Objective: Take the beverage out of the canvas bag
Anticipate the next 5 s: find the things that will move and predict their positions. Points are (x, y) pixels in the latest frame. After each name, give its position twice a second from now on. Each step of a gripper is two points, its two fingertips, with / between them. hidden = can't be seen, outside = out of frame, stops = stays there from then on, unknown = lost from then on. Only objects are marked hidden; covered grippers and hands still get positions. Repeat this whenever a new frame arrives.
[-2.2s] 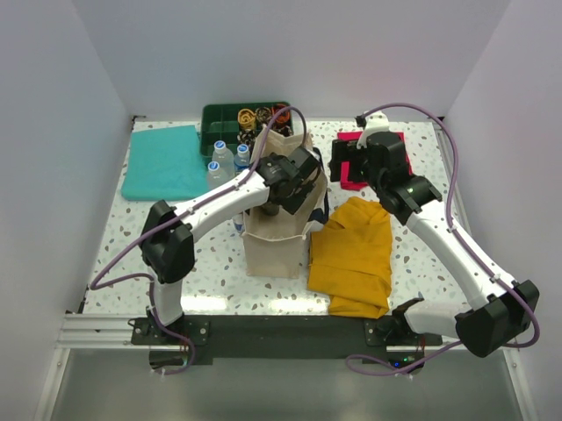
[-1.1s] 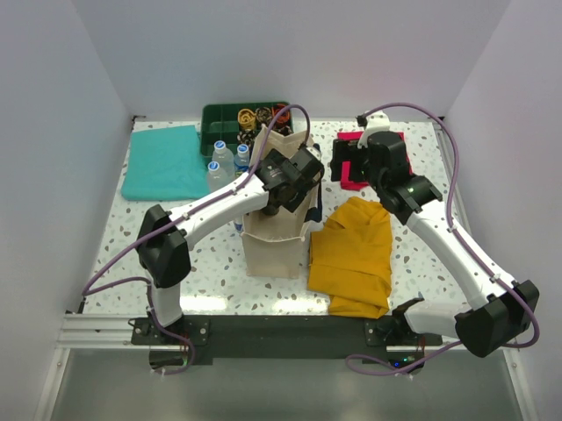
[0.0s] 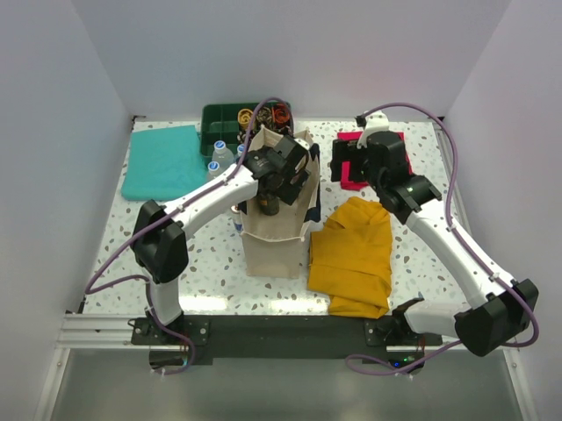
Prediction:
black and yellow can: (269, 198) (269, 198) (269, 198) (269, 198) (269, 198) (269, 198) (269, 198) (269, 193) (269, 185) (269, 177) (269, 173)
robot's left gripper: (260, 180)/(286, 196) (260, 180)/(287, 194) (259, 179)/(287, 192) (259, 180)/(287, 192) (258, 182)/(286, 192) (259, 185)/(287, 195) (263, 189)/(280, 196) (263, 190)/(280, 197) (260, 173)/(279, 181) (258, 167)/(276, 176) (257, 164)/(276, 173)

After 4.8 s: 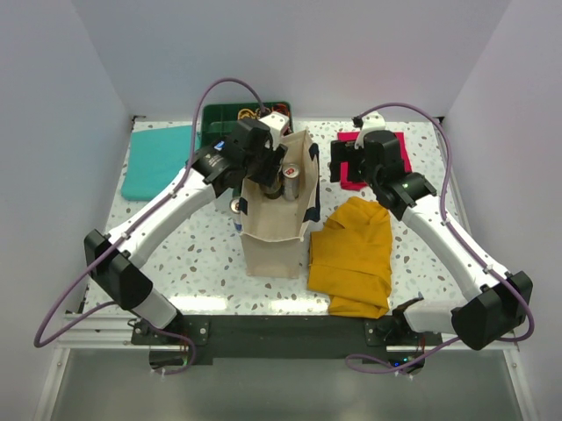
black and yellow can: (269, 174) (268, 169) (262, 161) (256, 156) hidden (205, 190) hidden hidden hidden (217, 215) (218, 215)
robot's left gripper: (256, 164)/(275, 173) (259, 162)/(277, 171) (254, 150)/(273, 161) (227, 141)/(249, 152) (191, 149)/(216, 156) (192, 181)/(216, 186) (200, 200)/(222, 203) (195, 211)/(216, 211) (203, 213)/(223, 213) stops
robot's right gripper: (332, 165)/(363, 161) (332, 165)/(363, 161) (330, 166)/(362, 162) (329, 168)/(360, 164) (328, 170)/(359, 166) (328, 172)/(359, 168) (329, 174)/(360, 169) (328, 175)/(358, 171) stops

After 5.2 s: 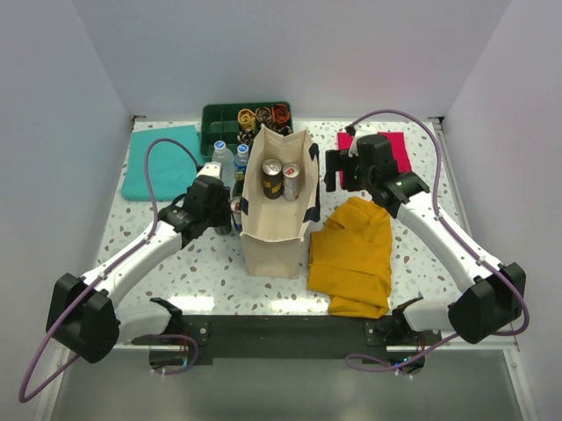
robot's left gripper: (207, 214)/(226, 214) (203, 214)/(229, 213) (197, 205)/(228, 203) (191, 180)/(224, 179) (227, 144)/(257, 155) (283, 153)/(304, 176) (284, 165)/(306, 184) (272, 153)/(296, 169) (263, 153)/(287, 169) (263, 156)/(287, 172) (264, 161)/(286, 176)

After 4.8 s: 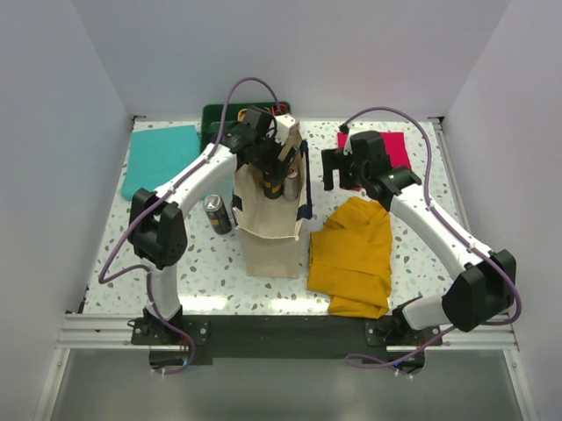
black and yellow can: (272, 179) (272, 179) (272, 179) (273, 179) (274, 180) (276, 186) (277, 184) (278, 180) (281, 173) (282, 166) (268, 163)
robot's left gripper: (264, 160)/(286, 175) (266, 164)/(285, 178) (266, 166)/(284, 179) (268, 166)/(282, 177) (271, 168)/(285, 179) (272, 172)/(286, 183) (273, 168)/(288, 180) (273, 164)/(289, 176) (274, 159)/(290, 171) (273, 148)/(291, 161) (254, 145)/(274, 158)
robot's right gripper: (325, 178)/(355, 173) (325, 178)/(355, 173) (324, 178)/(354, 172) (325, 177)/(355, 172) (325, 177)/(355, 172) (325, 177)/(355, 172) (325, 177)/(355, 172) (325, 177)/(355, 172) (326, 176)/(356, 171) (333, 175)/(365, 171) (335, 176)/(367, 172)

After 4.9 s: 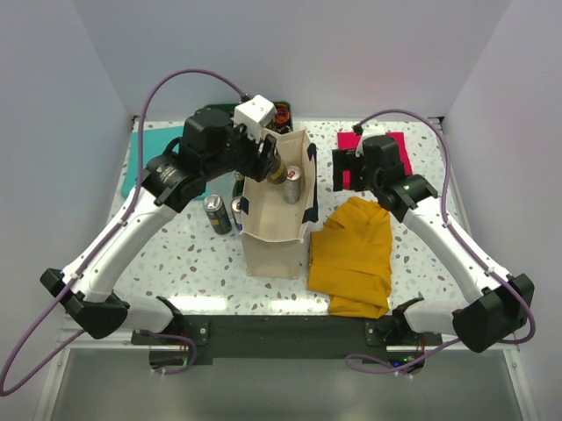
black and yellow can: (271, 164) (244, 160) (223, 177) (203, 193) (202, 215) (210, 219) (223, 221) (230, 226) (233, 230) stops
robot's left gripper: (258, 146)/(277, 159) (227, 143)/(249, 155) (197, 148)/(223, 157) (185, 178)/(209, 184) (188, 201)/(211, 205) (195, 204)/(217, 208) (211, 207)/(231, 213) (222, 212)/(241, 219) (227, 216)/(246, 223) stops

